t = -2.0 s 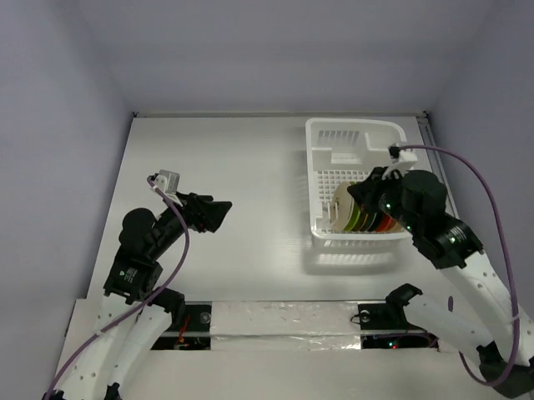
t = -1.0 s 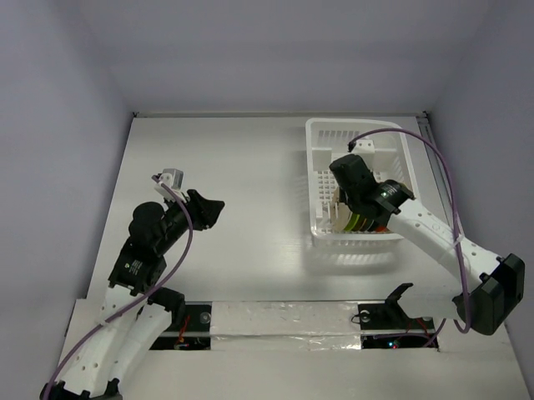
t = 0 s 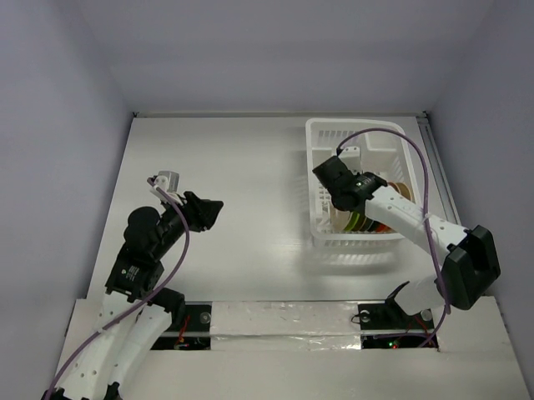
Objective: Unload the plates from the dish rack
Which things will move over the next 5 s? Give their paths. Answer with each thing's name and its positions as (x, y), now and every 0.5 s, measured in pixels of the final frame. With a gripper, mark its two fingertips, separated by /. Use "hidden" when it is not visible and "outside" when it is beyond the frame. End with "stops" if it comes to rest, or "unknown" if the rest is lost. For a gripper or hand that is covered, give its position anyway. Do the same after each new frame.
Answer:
cream plate with dark patch: (342, 207) (345, 203) (338, 185) (300, 159) (236, 205) (226, 208) (228, 209) stops
left gripper: (223, 202)/(220, 208) (224, 203)/(221, 209) (221, 203)/(219, 208) (211, 200)/(209, 206) stops
right gripper: (340, 201)/(348, 202) (343, 195)/(347, 196) (339, 182)/(343, 183) (316, 168)/(319, 172) (251, 204)/(254, 208) (246, 207)/(250, 211) (271, 201)/(279, 203) (332, 186)/(341, 190) (345, 198)/(355, 200) (350, 199)/(356, 200) (353, 190)/(357, 191)

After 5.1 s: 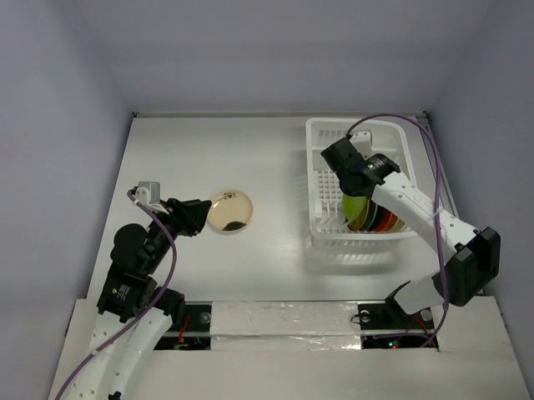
green plate: (355, 197) (291, 170) (247, 189) (228, 210) stops
yellow patterned plate with brown rim: (358, 207) (357, 207) (357, 207) (357, 207) (357, 207) (357, 207) (357, 206) (358, 205) (352, 193) (340, 175) (299, 176)
right gripper: (353, 188)/(357, 189) (308, 167)/(311, 172) (265, 183)/(268, 188) (246, 197)/(250, 202) (277, 188)/(284, 194) (346, 190)/(356, 195) (356, 197)/(365, 199) (358, 197)/(362, 198) (353, 188)/(357, 190) (346, 178)/(349, 181) (310, 180)/(314, 184)

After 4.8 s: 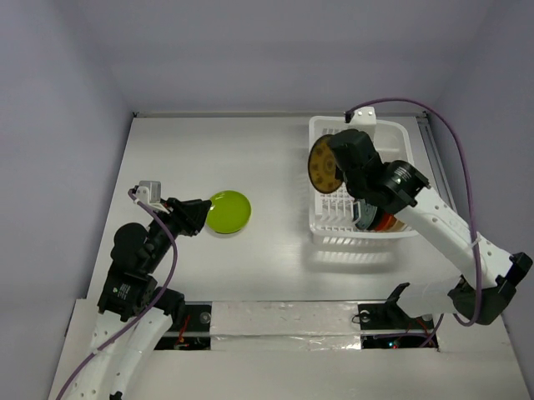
yellow patterned plate with brown rim: (326, 164) (268, 190) (229, 209) stops
blue patterned plate: (365, 206) (365, 206) (365, 206) (365, 206) (365, 206) (365, 206) (365, 206) (365, 203) (369, 192) (334, 169) (261, 191)
right gripper: (336, 173)/(340, 177) (281, 188)/(285, 192) (241, 200)/(248, 204) (289, 196)/(298, 200) (348, 196)/(358, 199) (362, 197)/(372, 199) (362, 197)/(370, 198) (361, 194)/(366, 196) (361, 183)/(365, 184) (340, 178)/(344, 181) (275, 191)/(278, 195)

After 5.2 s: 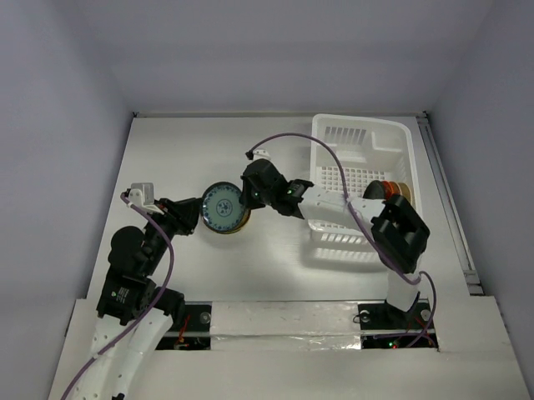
black plate: (373, 205) (373, 205) (373, 205) (373, 205) (373, 205) (373, 202) (373, 198) (349, 190) (260, 181) (226, 200) (226, 208)
left gripper: (203, 198)/(201, 204) (204, 198)/(202, 204) (202, 200)/(202, 205) (199, 203)/(203, 207) (197, 205)/(204, 208) (196, 206)/(204, 209) stops
right gripper: (240, 198)/(244, 202) (237, 199)/(240, 203) (278, 198)/(284, 203) (325, 197)/(333, 201) (372, 195)/(382, 199) (371, 192)/(378, 195) (372, 190)/(377, 192) (350, 184)/(354, 186) (276, 179)/(280, 182) (246, 193)/(249, 197) (243, 200)/(248, 206)

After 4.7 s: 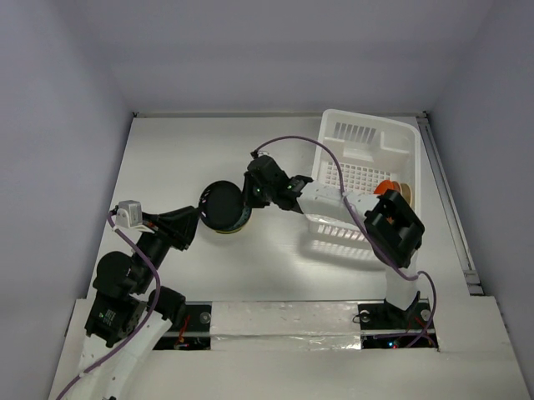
orange plate: (383, 204) (383, 204) (383, 204) (383, 204) (384, 204) (382, 204) (381, 193) (335, 195) (279, 199) (223, 204) (224, 206)
right gripper: (242, 198)/(245, 202) (243, 201)/(249, 208) (320, 195)/(328, 203) (384, 190)/(393, 198) (383, 193)/(394, 200) (381, 192)/(387, 195) (372, 185)/(376, 187) (332, 186)/(336, 189) (286, 190)/(290, 193) (240, 194)/(243, 198) (255, 192)/(262, 195)

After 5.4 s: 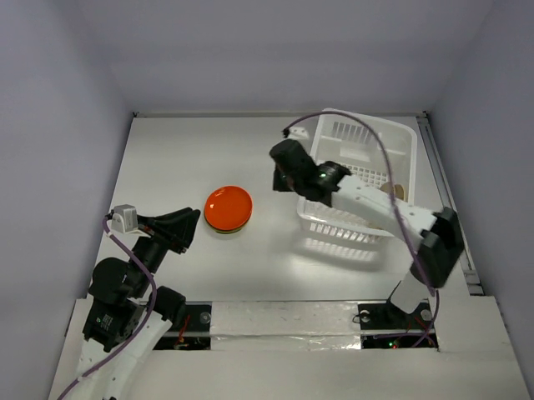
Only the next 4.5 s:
cream plate with small motifs: (383, 206) (383, 205) (384, 205) (385, 204) (380, 197) (378, 178) (330, 162) (254, 181) (228, 209) (228, 212)
beige plate with dark patch: (391, 208) (392, 207) (392, 206) (393, 205) (387, 200) (383, 199) (382, 199) (382, 199) (382, 199) hidden
white dish rack: (360, 175) (360, 174) (361, 174) (361, 173) (359, 168) (356, 165) stops
right gripper: (274, 188)/(284, 191) (319, 184)/(328, 187) (352, 187)/(360, 189) (385, 190)/(391, 192) (376, 182)/(381, 184) (371, 173)/(376, 175) (335, 162)/(339, 166) (271, 175)/(274, 180) (242, 201)/(248, 204) (286, 186)/(296, 190)

